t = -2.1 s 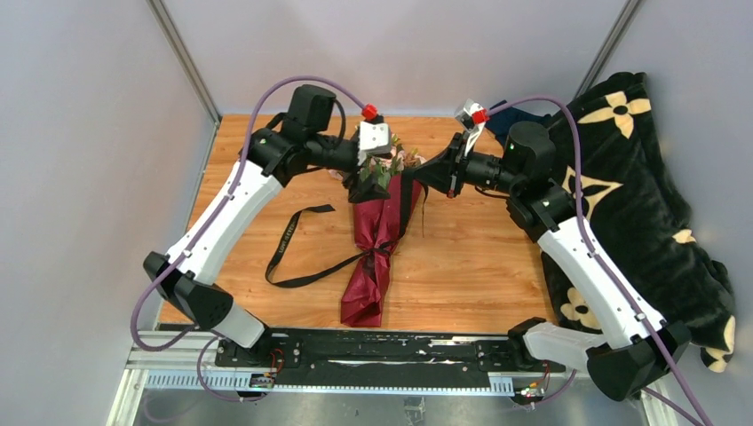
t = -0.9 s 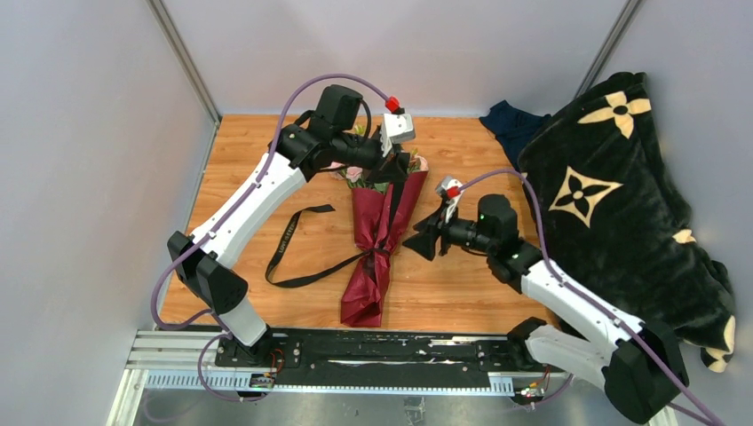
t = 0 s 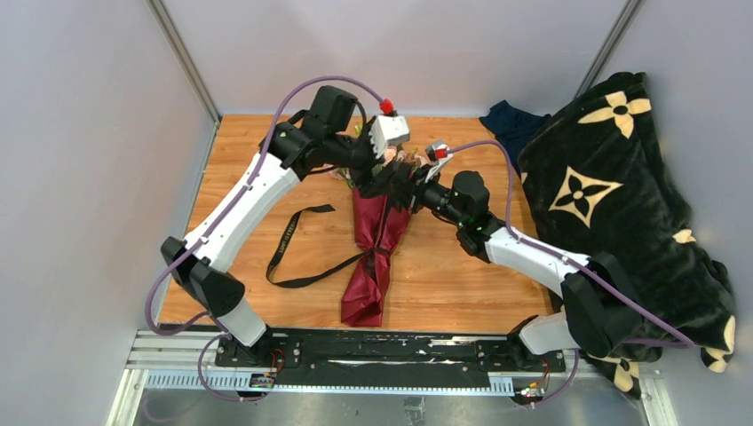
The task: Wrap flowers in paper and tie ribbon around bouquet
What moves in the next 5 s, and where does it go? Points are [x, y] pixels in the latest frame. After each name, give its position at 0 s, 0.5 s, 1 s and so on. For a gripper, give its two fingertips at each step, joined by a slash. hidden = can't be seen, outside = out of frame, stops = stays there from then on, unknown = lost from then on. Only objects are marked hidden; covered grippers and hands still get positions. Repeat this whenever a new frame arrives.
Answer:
flower bouquet in dark red paper: [376, 222] [379, 220] [380, 219] [392, 213] [394, 213] [394, 211] [391, 210] [380, 215] [398, 236] stops
black ribbon: [335, 244] [345, 245] [346, 245] [357, 240] [359, 239] [372, 237] [384, 236] [388, 241] [402, 239] stops
robot's left gripper: [384, 162]/[393, 191] [303, 263]/[296, 292] [341, 247]/[342, 274] [358, 255]/[360, 279] [375, 264]/[375, 265] [354, 249]/[354, 249] [351, 245]/[351, 245] [382, 247]/[382, 247] [401, 245]/[401, 245] stops
robot's right gripper: [386, 187]/[386, 187] [385, 191]/[385, 191] [393, 185]/[393, 185] [409, 176]/[409, 176] [416, 180]/[416, 180] [491, 207]/[491, 207] [488, 209]/[488, 209] [458, 233]/[480, 235] [411, 262]/[421, 243] [404, 250]/[408, 239] [401, 248]/[401, 248]

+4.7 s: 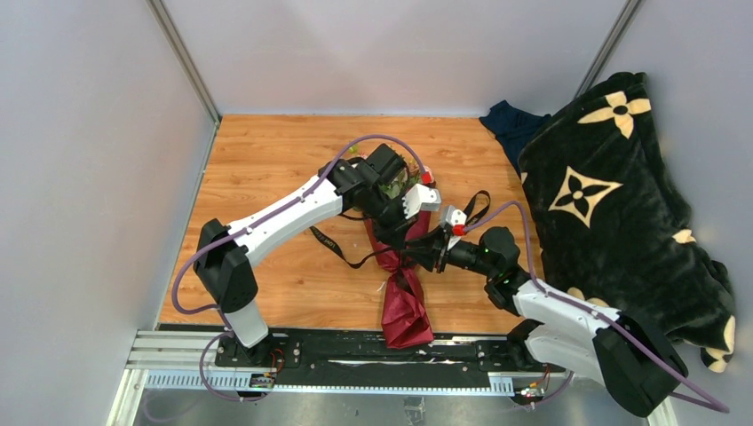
black ribbon: [402, 239] [402, 239] [406, 238] [410, 238] [416, 242] [416, 242] [416, 243] [416, 243] stops
robot's left gripper: [404, 248]/[404, 248] [404, 247]/[405, 253] [372, 241]/[374, 267] [400, 262]/[400, 262] [417, 245]/[417, 245] [420, 241]/[420, 241] [396, 225]/[400, 254] [415, 238]/[412, 265] [418, 248]/[418, 248] [412, 241]/[412, 241] [407, 245]/[407, 245]
robot's right gripper: [402, 250]/[404, 244] [402, 246]/[402, 246] [408, 241]/[408, 241] [411, 245]/[411, 245] [406, 265]/[415, 245] [402, 254]/[403, 252] [405, 254]/[405, 254] [405, 255]/[405, 255] [407, 256]/[409, 252] [463, 187]/[475, 187] [464, 200]/[479, 202]

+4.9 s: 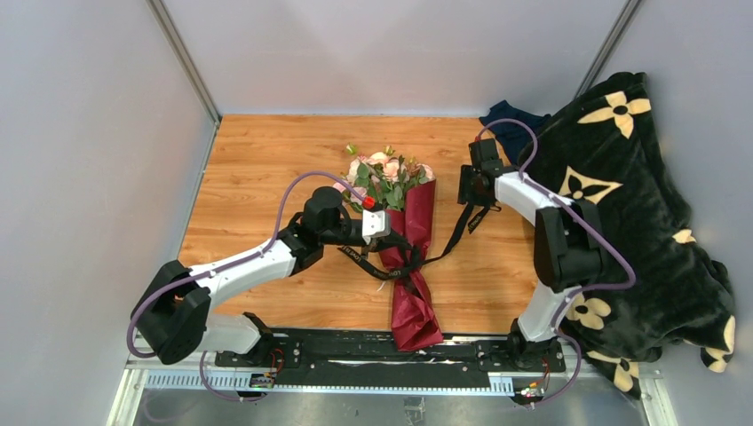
black ribbon: [416, 249] [413, 248] [407, 248] [389, 253] [383, 254] [377, 256] [371, 258] [370, 257] [369, 257] [372, 255] [392, 270]
robot's left gripper: [407, 244]/[407, 244] [406, 245]/[406, 245] [405, 246]/[405, 246] [400, 248]/[400, 248] [397, 250]/[397, 250] [396, 249]/[396, 249] [395, 232]/[397, 255] [298, 197]/[322, 207] [305, 255]/[331, 258] [334, 242]/[334, 242] [410, 277]/[410, 277]
robot's right gripper: [463, 201]/[478, 203] [473, 197]/[473, 197] [423, 154]/[423, 154] [329, 221]/[340, 206] [405, 215]/[417, 194] [390, 264]/[396, 240] [393, 246]/[393, 246] [395, 247]/[395, 247] [392, 238]/[392, 238] [392, 237]/[392, 237] [380, 240]/[380, 240]

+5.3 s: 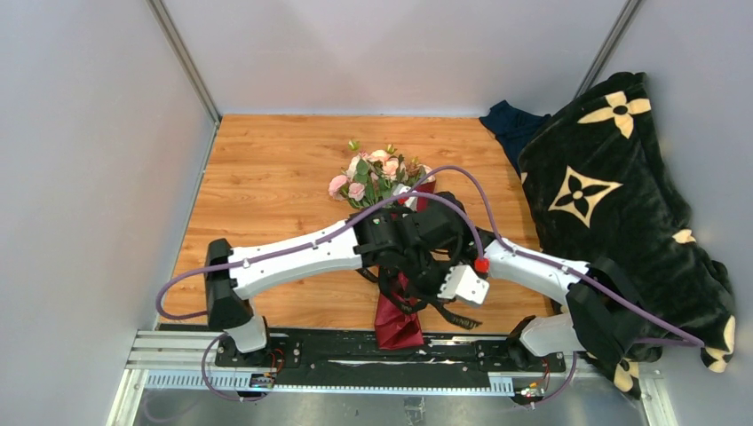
black ribbon: [412, 288] [400, 287] [399, 286] [398, 284] [398, 284] [396, 284] [395, 284] [395, 284] [395, 284] [395, 284] [400, 280]
robot's left gripper: [442, 307]/[442, 307] [456, 265]/[442, 293] [368, 244]/[361, 280] [378, 236]/[379, 254] [374, 241]/[374, 241] [363, 238]/[363, 238] [368, 241]/[368, 241] [368, 244]/[368, 244] [369, 248]/[369, 248] [369, 248]/[369, 248] [373, 267]/[373, 267]
robot's right gripper: [380, 245]/[380, 245] [382, 248]/[382, 248] [384, 257]/[384, 257] [386, 263]/[386, 263] [391, 261]/[394, 250] [383, 287]/[390, 275] [383, 305]/[389, 293] [379, 293]/[384, 284] [385, 305]/[391, 297] [390, 301]/[390, 301] [399, 275]/[399, 275]

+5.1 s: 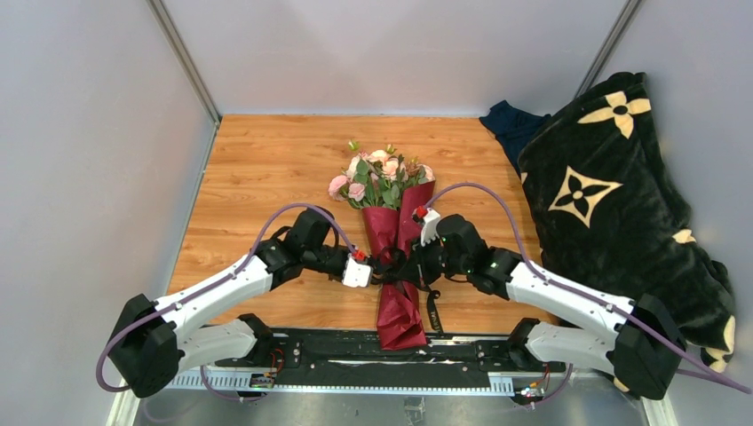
black ribbon: [401, 279] [401, 279] [400, 279] [394, 277] [394, 276] [393, 273] [389, 272] stops
robot's left gripper: [373, 271]/[373, 271] [360, 288]/[359, 289] [365, 262]/[363, 269] [389, 237]/[394, 248] [389, 244]/[392, 251] [396, 251]/[396, 251] [396, 249]/[396, 249] stops
robot's right gripper: [399, 274]/[399, 274] [403, 274]/[403, 274] [404, 279]/[404, 279] [403, 273]/[403, 273] [402, 270]/[402, 270] [400, 256]/[400, 256] [397, 252]/[397, 252] [407, 275]/[414, 271] [416, 284]/[416, 284] [402, 258]/[402, 258] [387, 254]/[387, 254]

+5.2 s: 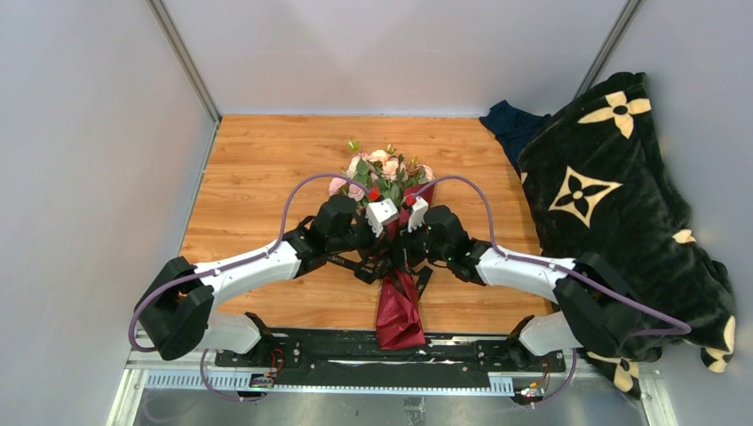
robot's left gripper: [393, 244]/[393, 244] [392, 254]/[392, 254] [391, 265]/[391, 266] [392, 262]/[392, 264] [396, 260]/[395, 267] [395, 256]/[395, 272] [380, 254]/[380, 273] [362, 261]/[361, 288] [355, 278]/[355, 283] [350, 272]/[350, 272] [351, 269]/[351, 269]
robot's right gripper: [386, 254]/[386, 254] [386, 249]/[386, 249] [394, 255]/[396, 254] [393, 237]/[396, 235] [386, 252]/[390, 248] [399, 260]/[403, 257] [397, 260]/[401, 257] [395, 257]/[399, 254] [393, 251]/[393, 251] [414, 231]/[414, 231] [413, 233]/[425, 232]

